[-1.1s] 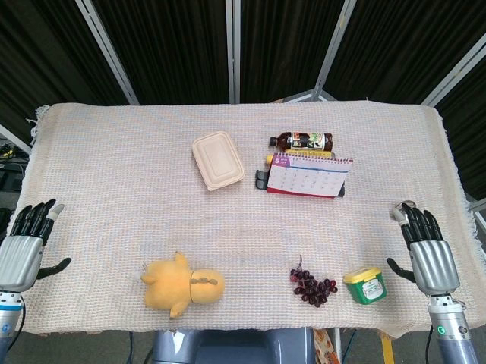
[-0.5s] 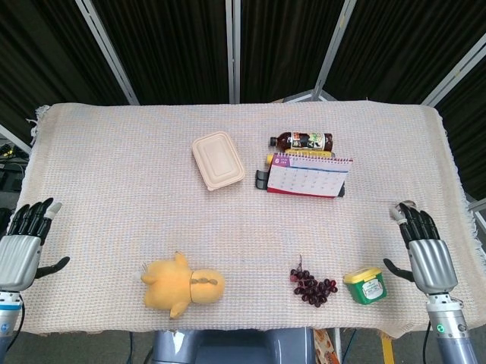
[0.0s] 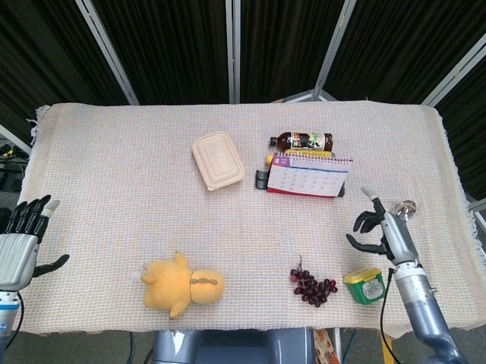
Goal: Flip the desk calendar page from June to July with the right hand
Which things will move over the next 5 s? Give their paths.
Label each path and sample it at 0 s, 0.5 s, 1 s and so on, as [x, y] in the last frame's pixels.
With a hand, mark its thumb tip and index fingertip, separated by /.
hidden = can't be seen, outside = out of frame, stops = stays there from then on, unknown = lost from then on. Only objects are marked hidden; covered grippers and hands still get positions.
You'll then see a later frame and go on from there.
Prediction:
spiral desk calendar: [308, 175] [308, 175] [308, 175] [308, 175] [306, 172] [305, 172] [303, 158] [305, 152] [306, 164] stops
right robot hand: [347, 235]/[362, 187] [323, 223]/[337, 193] [319, 217]/[334, 193] [320, 216]/[333, 193] [313, 207]/[325, 185] [302, 200]/[313, 179] [315, 179]/[327, 156] [314, 171]/[328, 131] [310, 173]/[322, 128] [318, 185]/[327, 134] [360, 233]/[362, 184]

